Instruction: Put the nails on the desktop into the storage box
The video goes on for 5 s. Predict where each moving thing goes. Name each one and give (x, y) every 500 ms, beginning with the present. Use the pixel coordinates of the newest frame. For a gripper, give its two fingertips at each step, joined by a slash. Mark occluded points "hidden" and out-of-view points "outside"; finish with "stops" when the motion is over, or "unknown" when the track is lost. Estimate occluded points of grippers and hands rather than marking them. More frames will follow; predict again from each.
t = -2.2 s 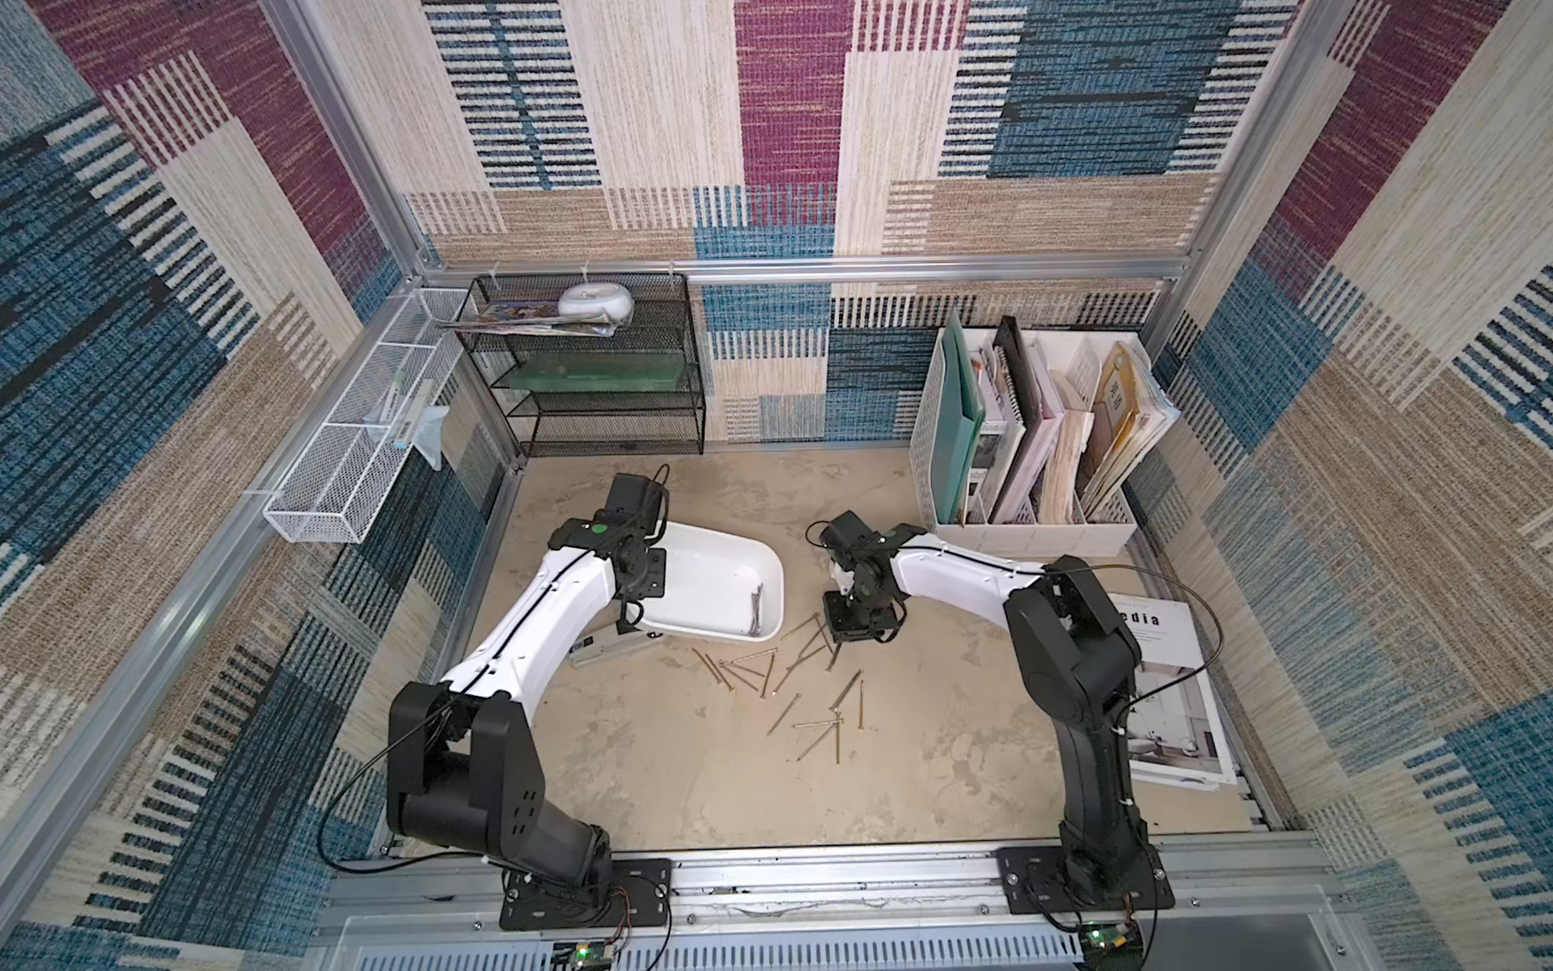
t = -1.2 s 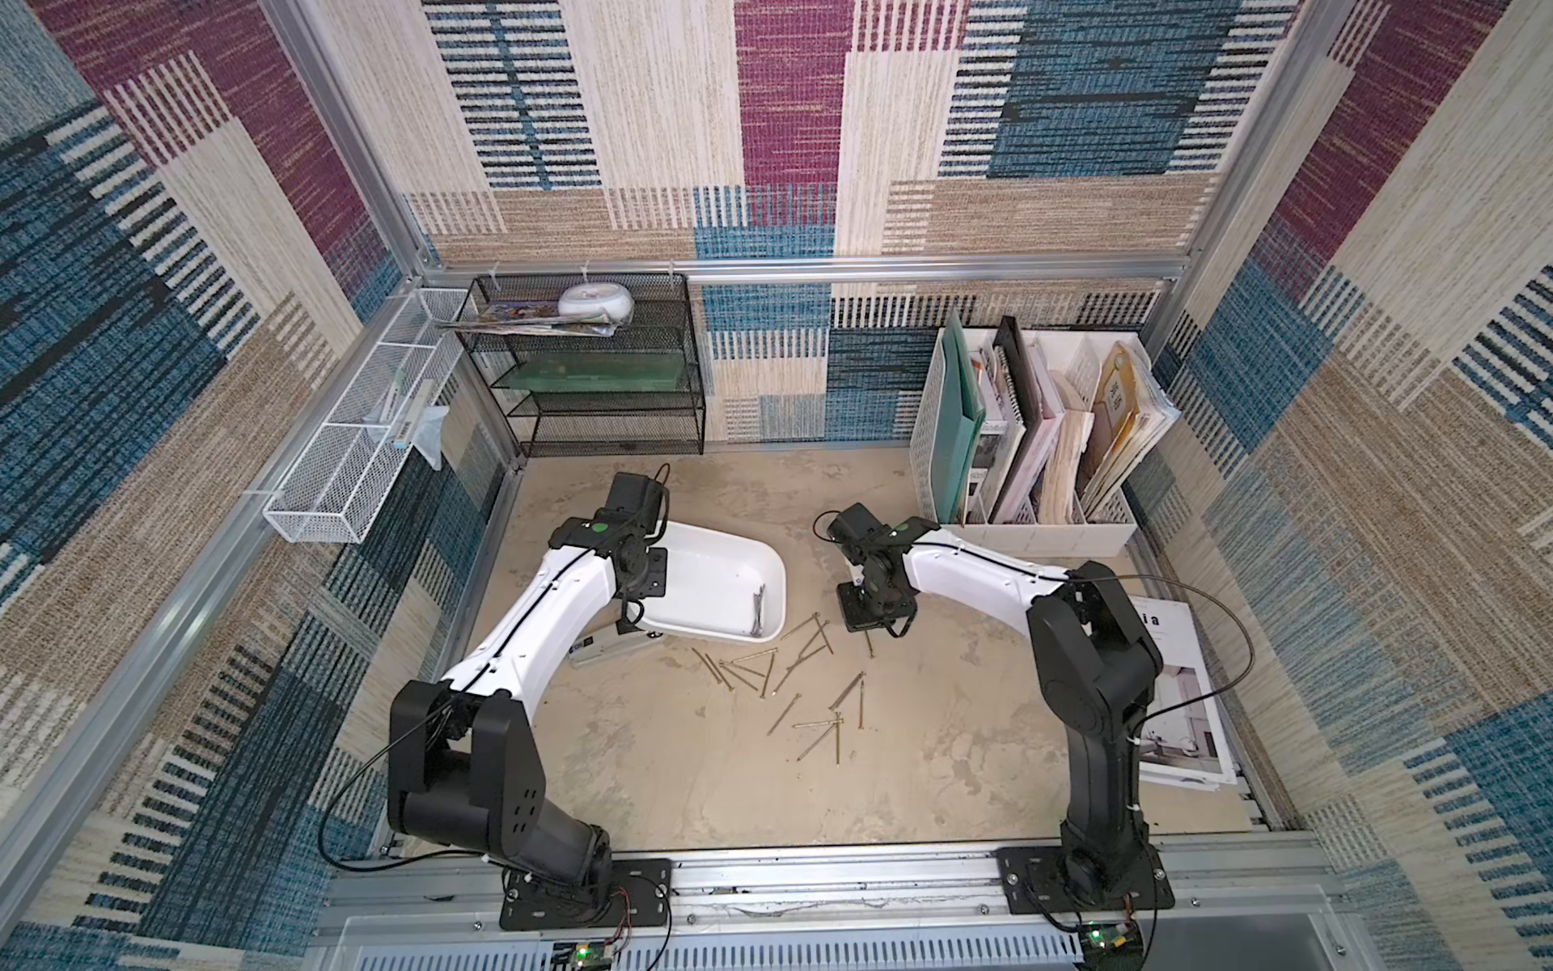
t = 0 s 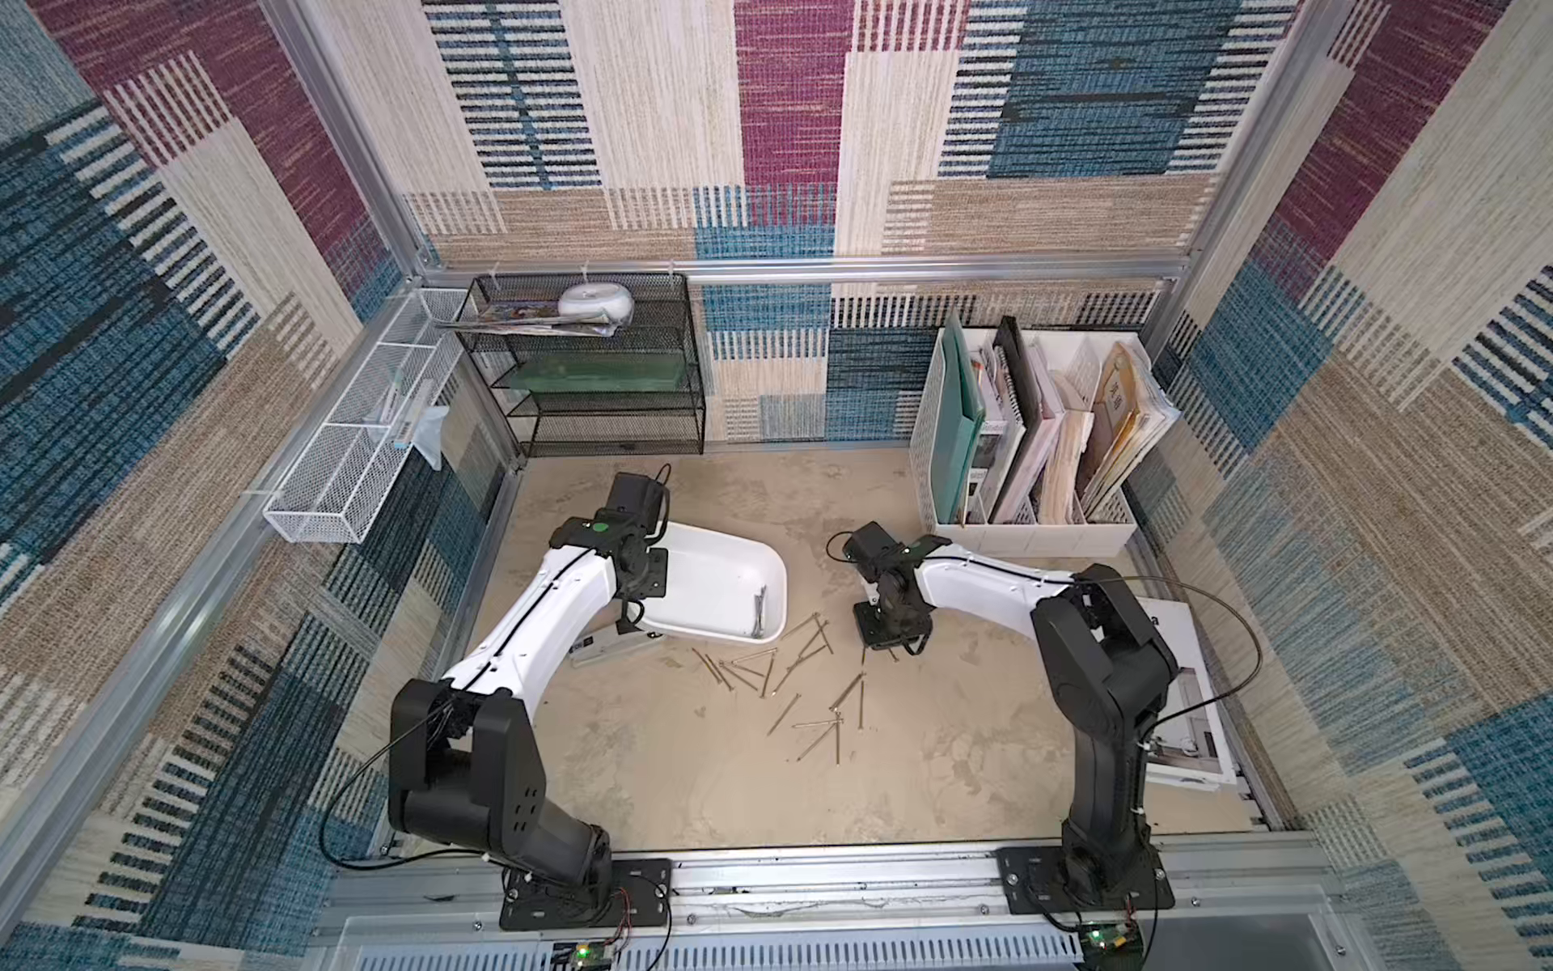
long metal nail: (888, 646) (886, 641) (757, 587) (759, 602) stops
long metal nail: (864, 643) (864, 643) (864, 643) (864, 643) (864, 646) (864, 649) (860, 619) (816, 594) (758, 608) stops
robot's right gripper: (873, 646)/(885, 643) (899, 623)/(901, 622) (748, 565)/(750, 565) (746, 590)/(762, 592) (828, 630)/(849, 631) (849, 650)/(871, 648) (874, 654)/(876, 654) (786, 577)/(788, 577) (722, 600)/(727, 601) (807, 641)/(827, 641) (848, 712)/(870, 711)

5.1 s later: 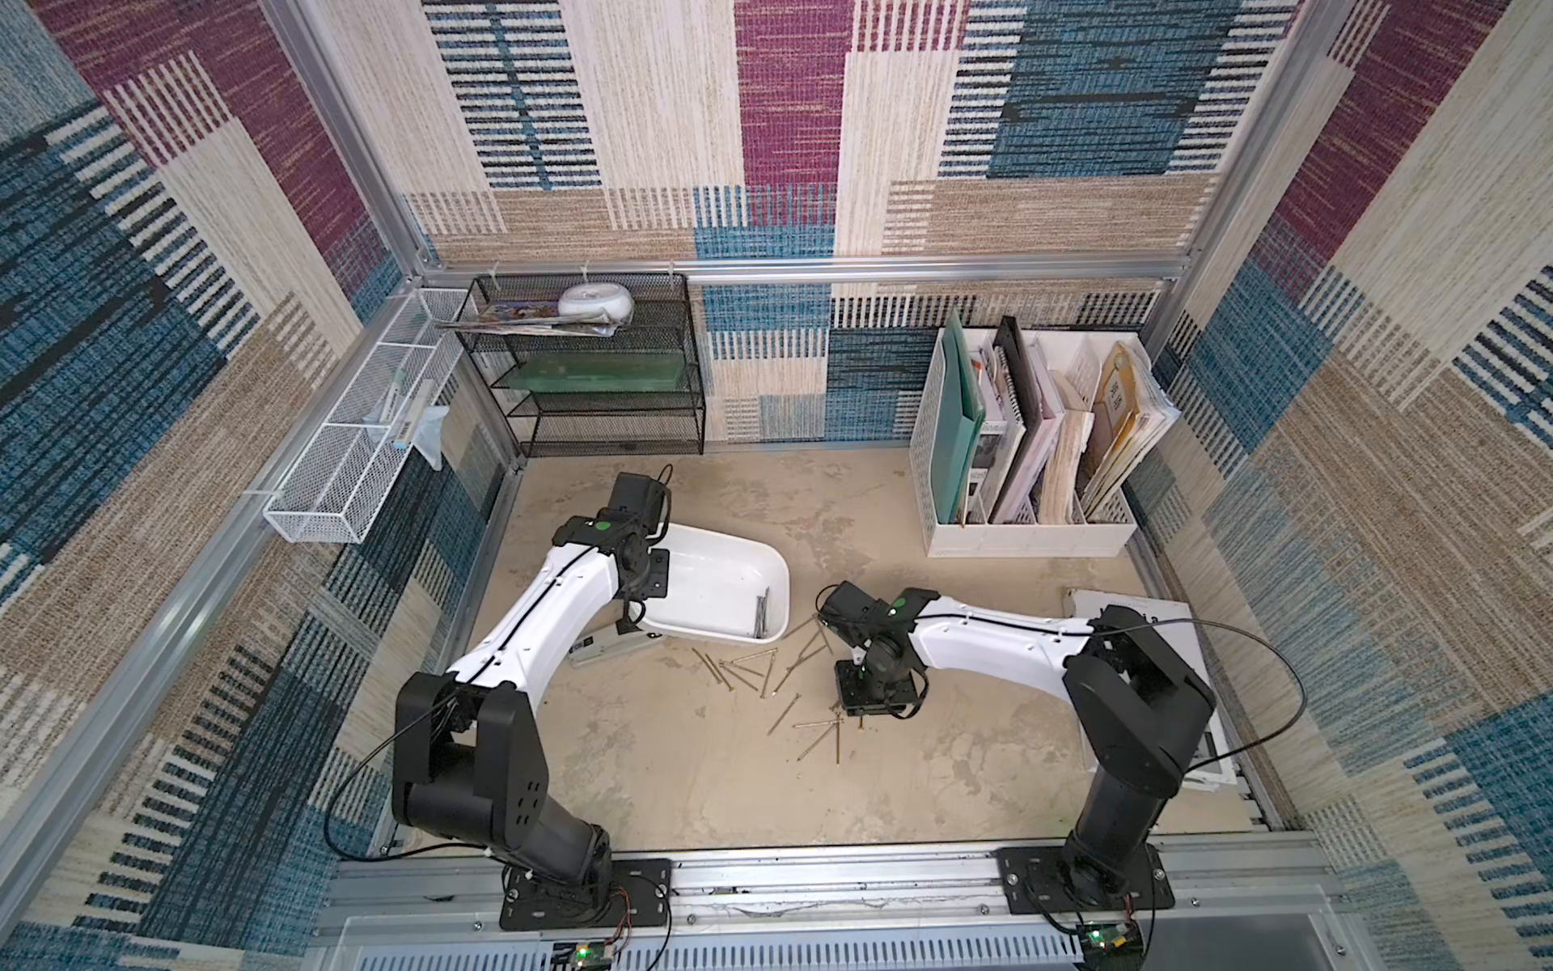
long metal nail: (861, 704) (860, 683) (804, 626) (740, 603) (758, 618) stops
long metal nail: (847, 689) (847, 689) (847, 689) (847, 689) (847, 689) (839, 686) (827, 681) (825, 682) (827, 682) (838, 668) (812, 616)
robot's right gripper: (848, 713)/(869, 711) (871, 714)/(874, 714) (787, 596)/(789, 596) (721, 613)/(723, 613) (807, 648)/(809, 648) (857, 690)/(859, 691) (862, 644)/(865, 644) (813, 677)/(834, 676) (819, 683)/(839, 682) (842, 686)/(844, 686) (800, 592)/(802, 592)

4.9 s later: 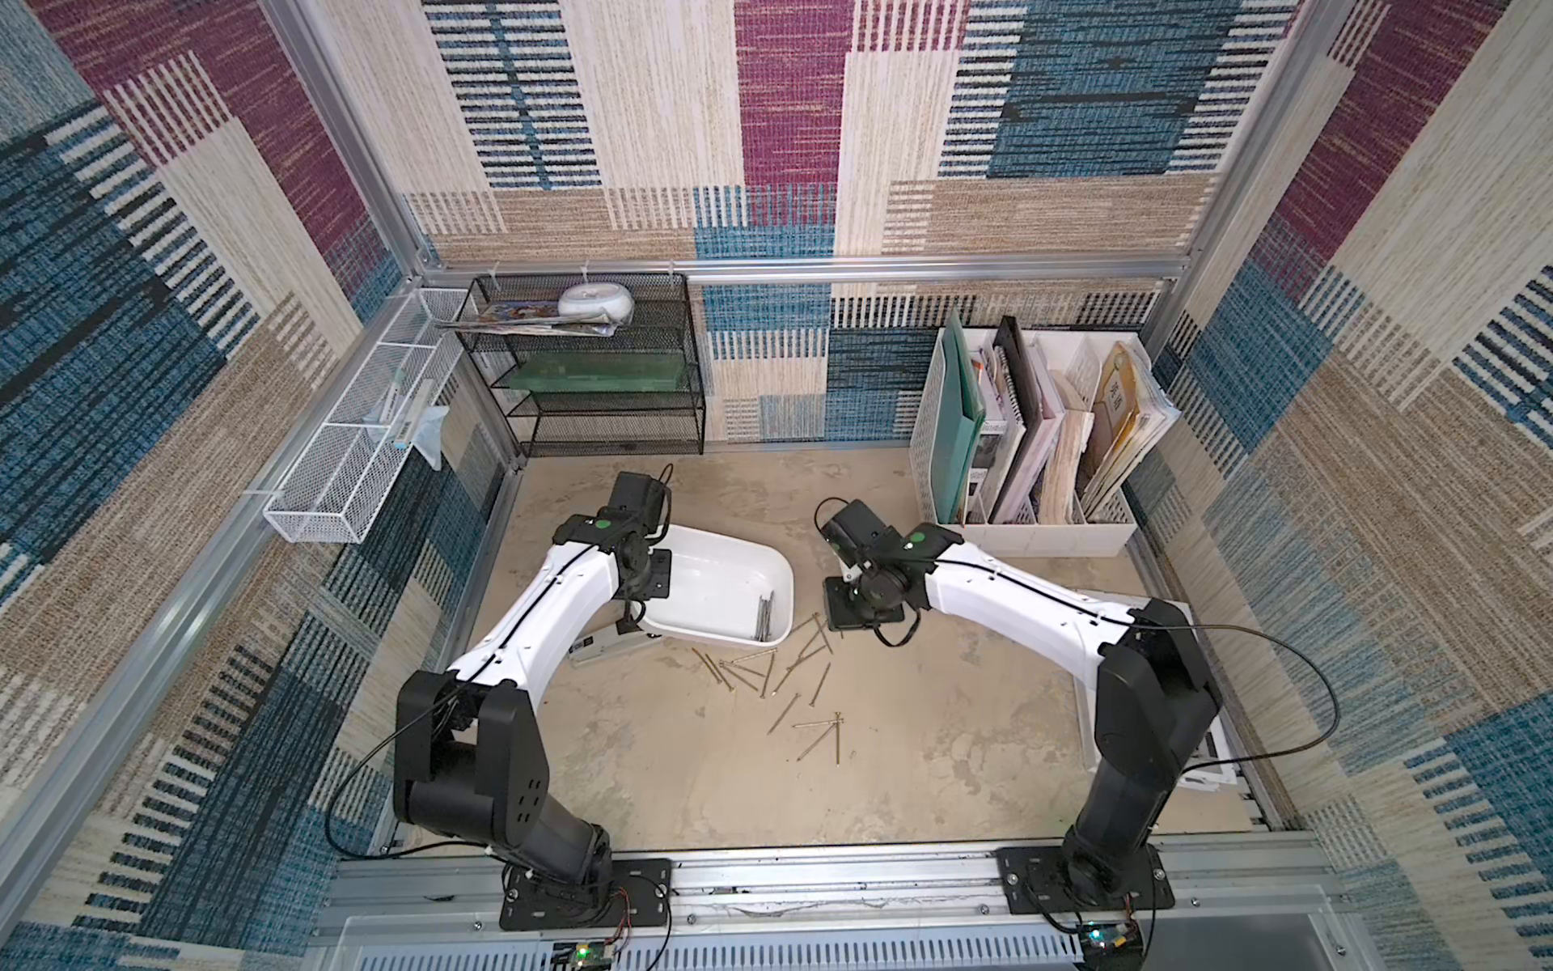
long metal nail: (764, 617) (764, 617) (764, 617) (763, 616) (756, 611) (749, 592) (745, 585) (755, 594) (760, 604) stops
long metal nail: (764, 617) (764, 617) (764, 617) (763, 616) (756, 611) (749, 594) (745, 587) (755, 596) (760, 604) stops
long metal nail: (762, 619) (762, 619) (762, 619) (760, 619) (753, 613) (747, 595) (742, 587) (752, 596) (758, 607) stops
long metal nail: (840, 621) (738, 600) (762, 619) (760, 619) (753, 613) (747, 595) (742, 587) (752, 596) (758, 607) stops
long metal nail: (818, 685) (813, 682) (813, 682) (813, 683) (812, 684) (807, 683) (820, 685) (823, 659) (774, 610) (739, 612) (762, 614)
robot's right gripper: (837, 617)/(839, 617) (728, 595)/(730, 595) (772, 614)/(790, 615) (804, 689)/(823, 690) (805, 686)/(825, 685) (801, 680)/(821, 679) (821, 685)/(823, 684) (839, 658)/(841, 658) (746, 584)/(748, 584) (725, 600)/(727, 601) (781, 600)/(795, 600)

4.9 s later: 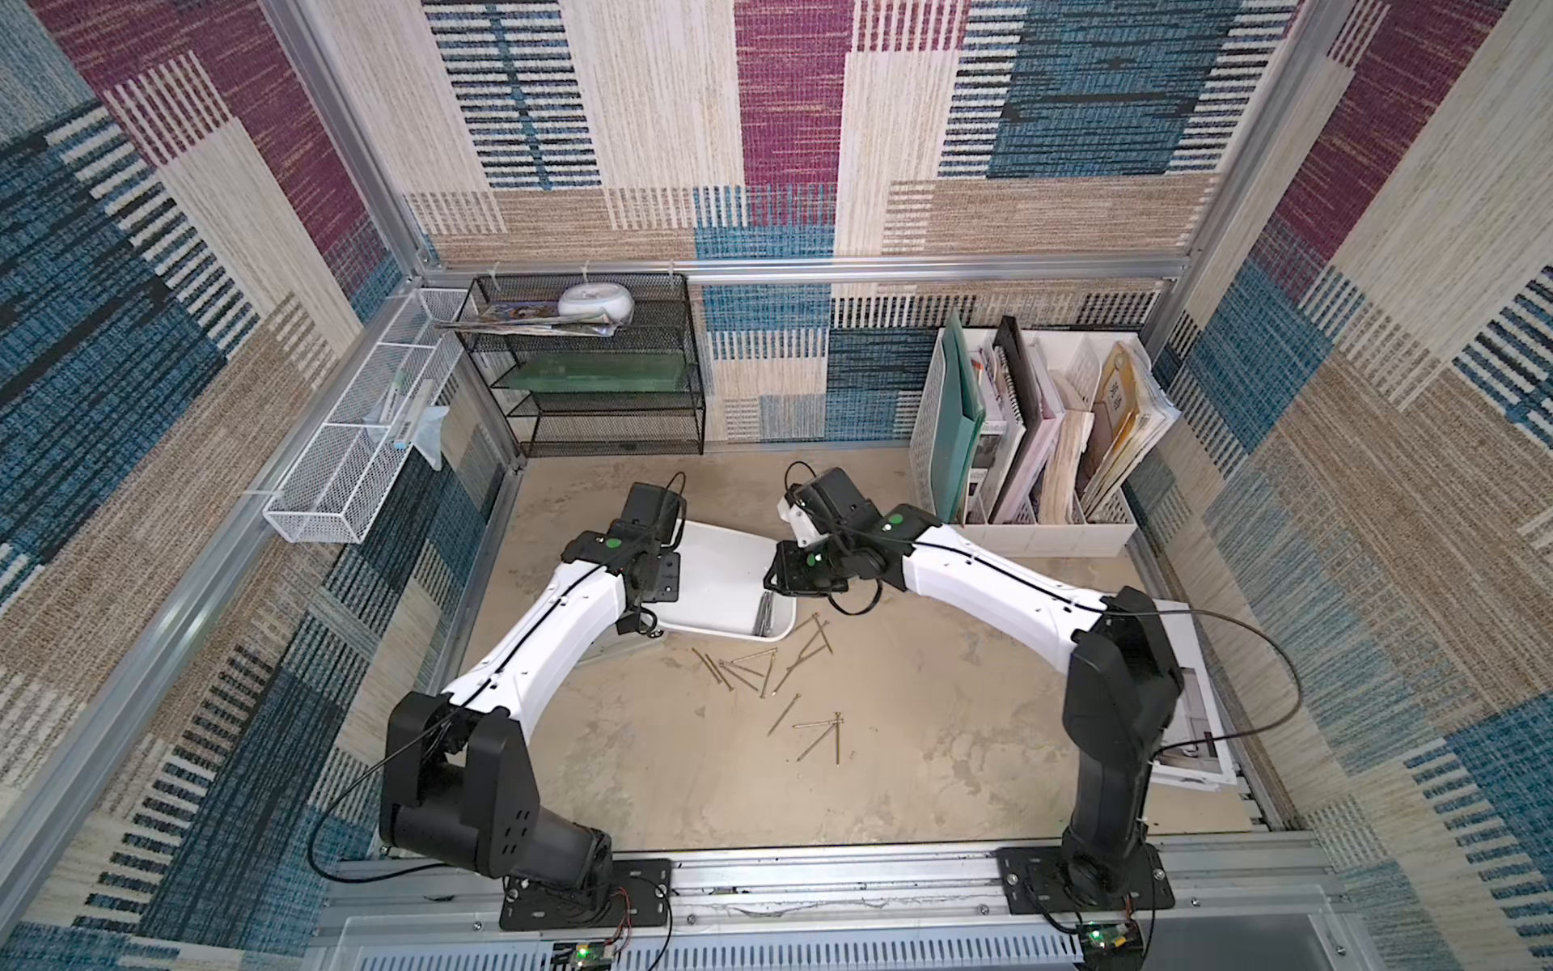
long metal nail: (837, 738) (837, 738) (837, 738) (837, 738) hidden hidden hidden hidden (755, 636) (767, 634) (767, 631)
robot's right gripper: (765, 585)/(778, 585) (839, 677)/(860, 677) (816, 736)/(837, 733) (825, 752)/(846, 748) (848, 753)/(850, 752) (860, 717)/(862, 717) (783, 627)/(785, 627) (729, 617)/(731, 618) (727, 628)/(730, 629) (763, 595)/(778, 597) (845, 702)/(863, 696)

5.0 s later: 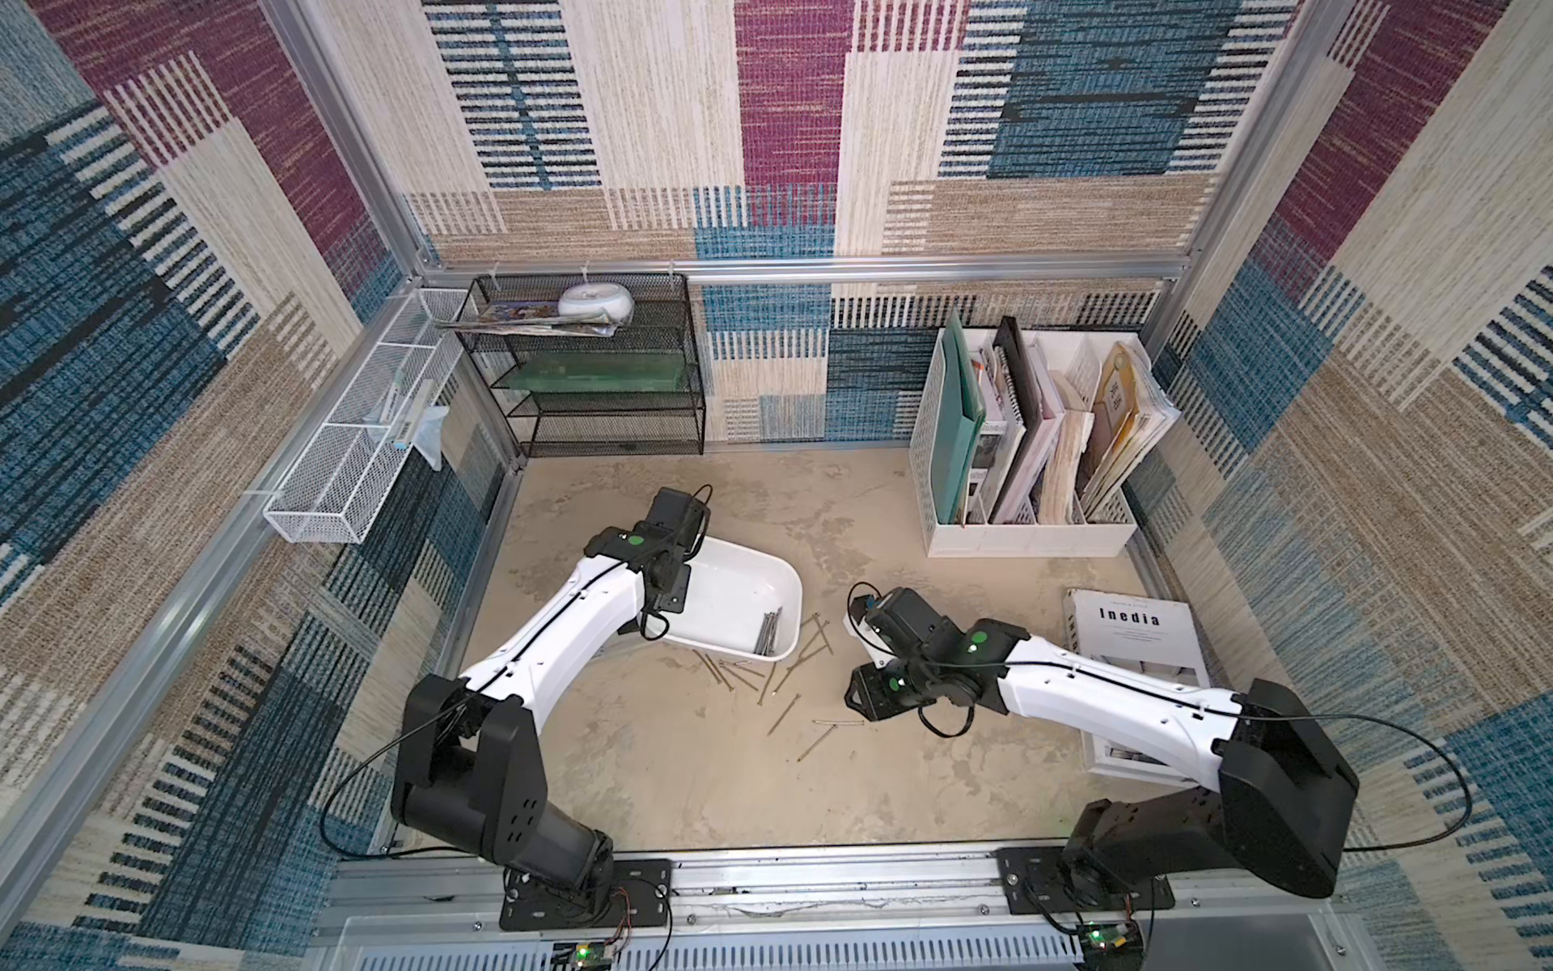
thin metal nail: (842, 723) (842, 723) (842, 723) (825, 698) (762, 604) (726, 612) (742, 616) (761, 620) stops
robot's right gripper: (845, 702)/(863, 696) (837, 725)/(853, 706) (840, 734)/(852, 717) (865, 713)/(866, 711) (765, 617)/(767, 616) (718, 629)/(719, 629) (723, 629)/(735, 632) (788, 652)/(805, 654) (822, 744)/(846, 751) (808, 736)/(832, 742) (807, 738)/(821, 737)

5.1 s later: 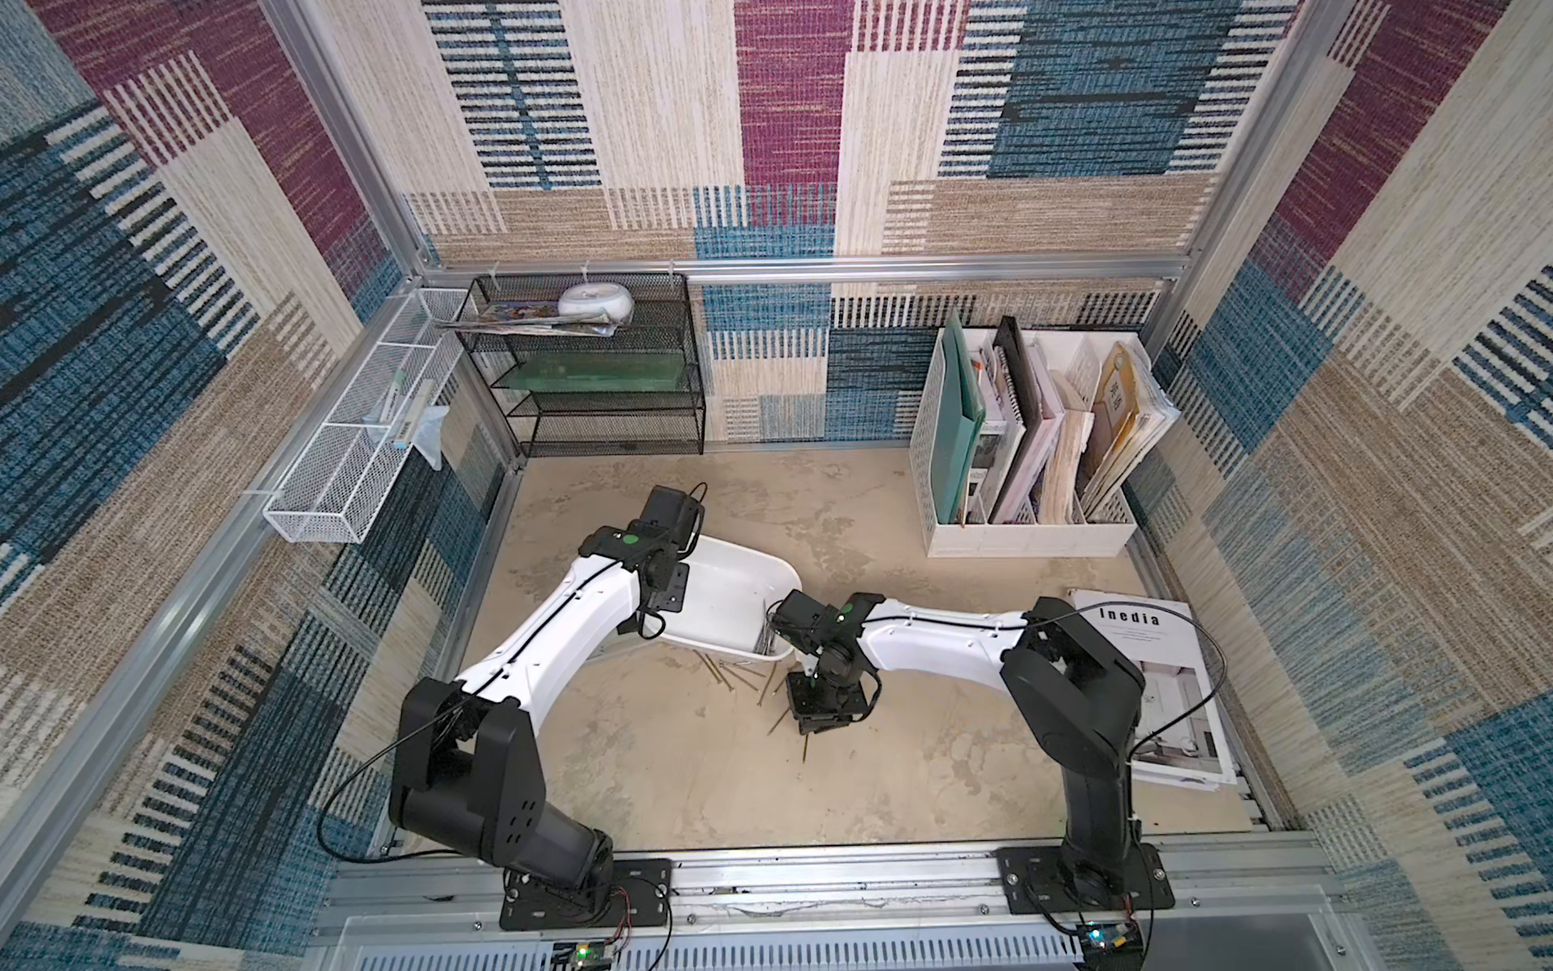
long metal nail: (806, 738) (813, 738) (888, 719) (925, 739) (938, 747) (942, 751) (946, 755) hidden hidden hidden hidden
robot's right gripper: (807, 739)/(821, 737) (819, 738)/(822, 737) (806, 619)/(808, 619) (881, 701)/(914, 703) (926, 754)/(964, 767) (931, 761)/(964, 766) (944, 765)/(947, 765) (810, 607)/(812, 607) (806, 609)/(829, 612) (820, 619)/(842, 616) (811, 634)/(827, 627)

